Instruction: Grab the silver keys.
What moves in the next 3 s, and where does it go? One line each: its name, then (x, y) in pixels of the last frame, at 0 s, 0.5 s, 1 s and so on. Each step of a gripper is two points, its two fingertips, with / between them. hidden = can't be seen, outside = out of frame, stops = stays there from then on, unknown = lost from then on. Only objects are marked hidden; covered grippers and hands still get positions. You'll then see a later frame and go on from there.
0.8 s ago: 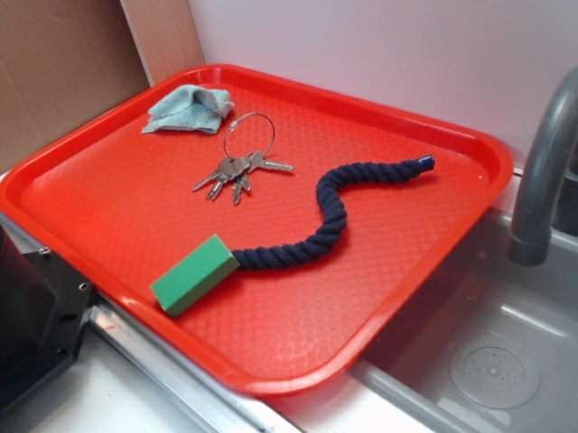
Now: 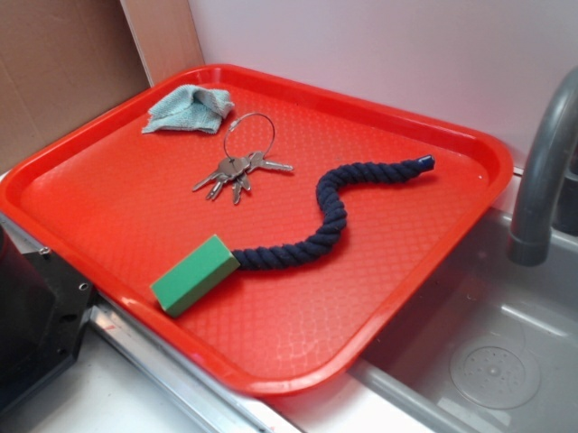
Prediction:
silver keys on a wire ring: (242, 164) (242, 164) (242, 164) (242, 164) (247, 166) (232, 145) (186, 51)
black robot gripper: outside (154, 48)/(107, 20) (202, 97)/(158, 66) (262, 160)/(224, 125) (298, 172)/(278, 157) (270, 151)/(256, 140) outside

